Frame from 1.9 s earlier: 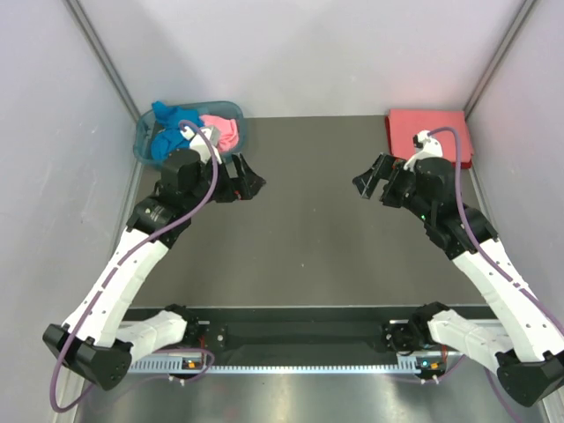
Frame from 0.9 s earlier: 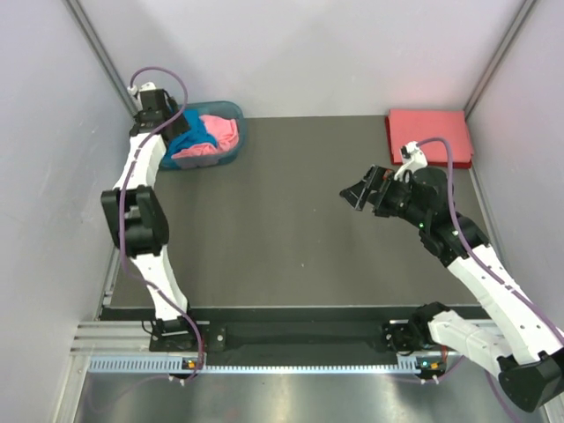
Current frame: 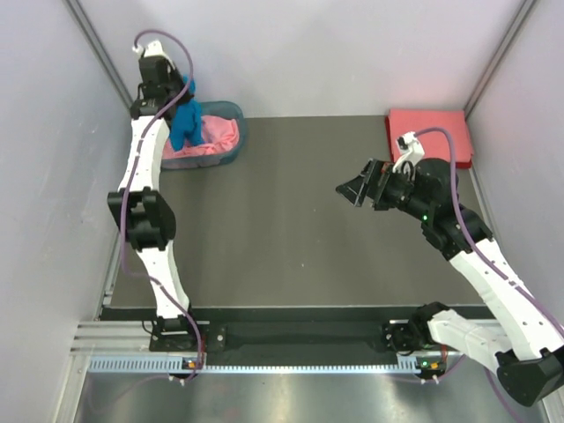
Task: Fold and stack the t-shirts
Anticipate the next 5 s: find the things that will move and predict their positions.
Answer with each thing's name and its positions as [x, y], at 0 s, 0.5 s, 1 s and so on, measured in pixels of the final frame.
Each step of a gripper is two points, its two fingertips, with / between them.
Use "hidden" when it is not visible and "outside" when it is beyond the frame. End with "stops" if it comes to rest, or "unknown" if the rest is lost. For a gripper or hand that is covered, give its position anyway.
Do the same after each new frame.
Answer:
blue t-shirt: [183, 115] [300, 164] [328, 265] [329, 266] [329, 266] [330, 264] [331, 261] [333, 257] [333, 257] [333, 254] [328, 206]
robot's left gripper: [189, 91]/[189, 91] [276, 120]/[276, 120] [261, 237]/[274, 235] [268, 248]/[280, 244] [280, 243]/[289, 240] [289, 210]/[289, 210] [297, 158]/[297, 158] [283, 254]/[290, 251] [263, 234]/[272, 229] [273, 251]/[283, 246] [287, 229]/[287, 229]
robot's right gripper: [337, 187]/[361, 189] [358, 191]/[383, 192] [362, 219]/[387, 221] [324, 233]/[336, 231] [308, 225]/[318, 222] [325, 214]/[325, 214] [358, 156]/[358, 156] [376, 240]/[379, 240] [326, 208]/[337, 206] [327, 243]/[338, 241] [346, 206]/[346, 206]

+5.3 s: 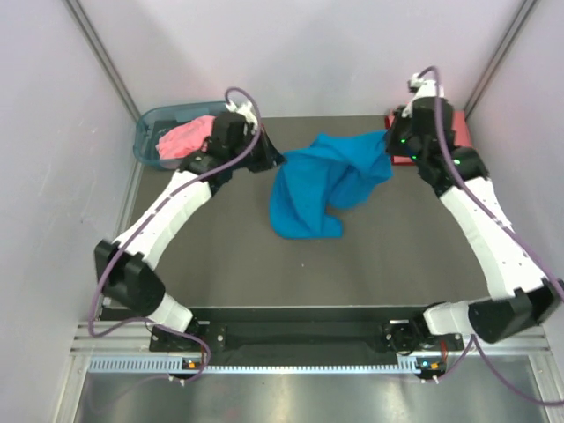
blue t-shirt: [326, 179] [319, 203] [310, 240] [310, 240] [310, 240] [316, 240] [320, 241] [320, 241] [320, 241] [332, 235] [342, 231]
robot's left gripper: [284, 161]/[284, 161] [276, 258]/[277, 257] [261, 225]/[272, 220] [265, 192]/[277, 187] [268, 201]/[268, 201] [255, 205]/[255, 205] [239, 250]/[240, 250] [240, 248]/[243, 247] [236, 236]/[248, 232] [236, 196]/[253, 194] [271, 211]/[285, 220]
robot's right gripper: [387, 136]/[387, 136] [386, 224]/[388, 225] [361, 216]/[371, 217] [336, 246]/[348, 244] [329, 253]/[335, 251] [350, 238]/[354, 237] [367, 189]/[376, 190] [363, 193]/[373, 193] [368, 191]/[368, 191] [401, 175]/[401, 175] [407, 179]/[407, 179]

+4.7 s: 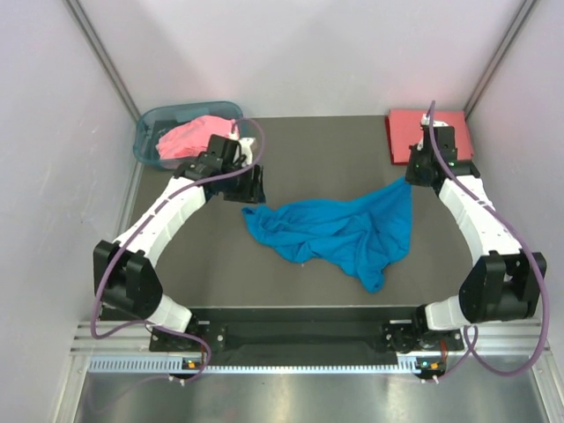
blue t-shirt: [342, 231] [342, 231] [339, 207] [335, 182] [329, 177] [327, 187] [332, 187] [346, 133] [367, 213] [343, 253] [303, 237]
robot's left gripper: [249, 200]/[265, 201] [279, 213]/[291, 225] [279, 219]/[287, 229] [263, 160]/[263, 160] [187, 126]/[187, 126] [197, 143]/[197, 143] [217, 99]/[217, 99] [209, 57]/[209, 57] [133, 114]/[133, 114] [167, 115]/[167, 115] [202, 153]/[202, 153]
robot's right gripper: [410, 178]/[410, 178] [405, 180]/[405, 180] [404, 180]/[404, 180] [429, 144]/[429, 144] [481, 130]/[481, 130] [509, 136]/[509, 136] [463, 66]/[463, 66] outside outside outside [391, 128]/[391, 128]

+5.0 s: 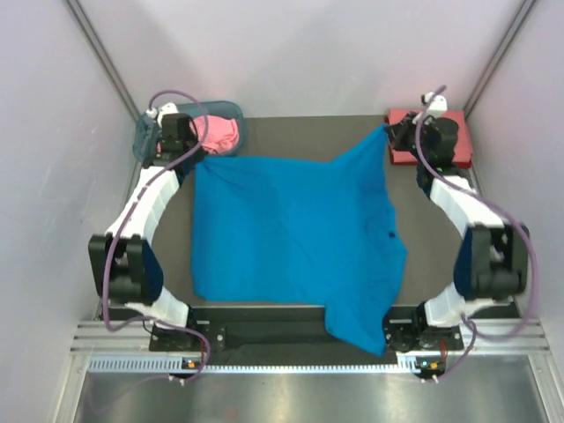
blue t-shirt: [300, 235] [291, 221] [291, 226] [293, 239] [293, 244] [293, 244] [293, 244] [293, 244] [300, 246] [311, 248] [312, 249]
robot's left gripper: [200, 152]/[200, 152] [196, 143]/[196, 143] [197, 157]/[197, 157] [196, 191]/[196, 191] [184, 211]/[194, 205] [185, 222]/[195, 215] [179, 217]/[189, 210] [183, 218]/[193, 210] [197, 217]/[206, 209] [202, 213]/[211, 206] [208, 210]/[216, 205]
robot's right gripper: [387, 127]/[387, 127] [365, 114]/[365, 114] [377, 140]/[377, 140] [379, 195]/[379, 195] [378, 226]/[386, 229] [382, 230]/[391, 234] [388, 238]/[397, 243] [387, 243]/[398, 249] [399, 246]/[399, 246] [417, 223]/[426, 228] [362, 200]/[370, 200]

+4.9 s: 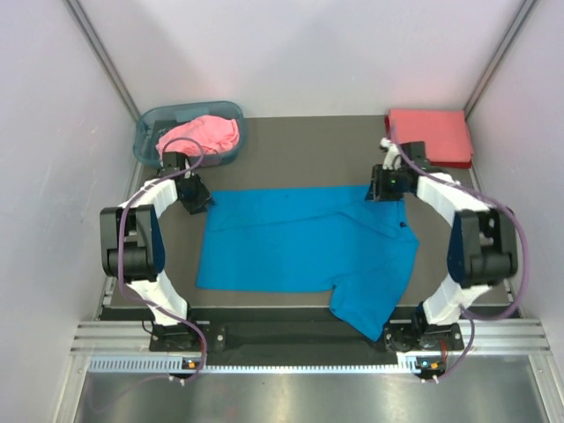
robot's left gripper: [208, 209]/[215, 204] [208, 206]/[216, 201] [208, 205]/[216, 200] [203, 209]/[210, 206] [206, 225]/[214, 221] [210, 227]/[215, 223] [211, 219]/[211, 219] [205, 207]/[205, 207] [205, 213]/[205, 213] [201, 222]/[207, 220] [213, 211]/[221, 206]
robot's right gripper: [366, 199]/[373, 199] [348, 199]/[357, 195] [353, 207]/[354, 206] [350, 207]/[350, 207] [351, 211]/[351, 211] [351, 210]/[351, 210] [353, 209]/[353, 209] [359, 211]/[359, 211] [357, 237]/[357, 237] [355, 230]/[358, 229] [351, 237]/[354, 236]

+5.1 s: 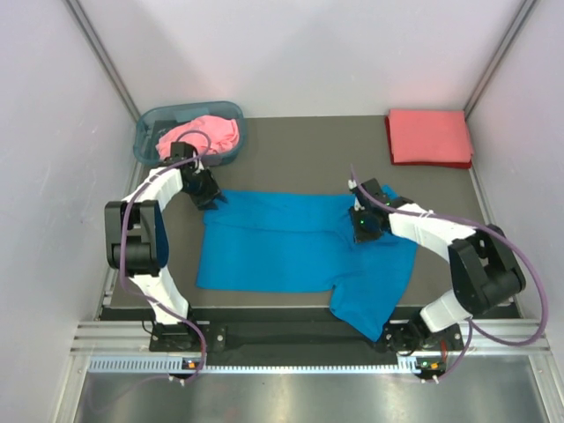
robot's left gripper: [218, 207]/[227, 201] [228, 197]/[235, 191] [227, 200]/[234, 194] [227, 200]/[234, 194] [226, 200]/[234, 194] stops
robot's right gripper: [356, 240]/[360, 239] [387, 194]/[398, 196] [380, 199]/[387, 201] [396, 211]/[396, 211] [398, 224]/[398, 224] [400, 192]/[407, 195] [394, 198]/[399, 199] [404, 204]/[404, 204] [408, 204]/[409, 204] [409, 186]/[414, 189] [402, 199]/[403, 199]

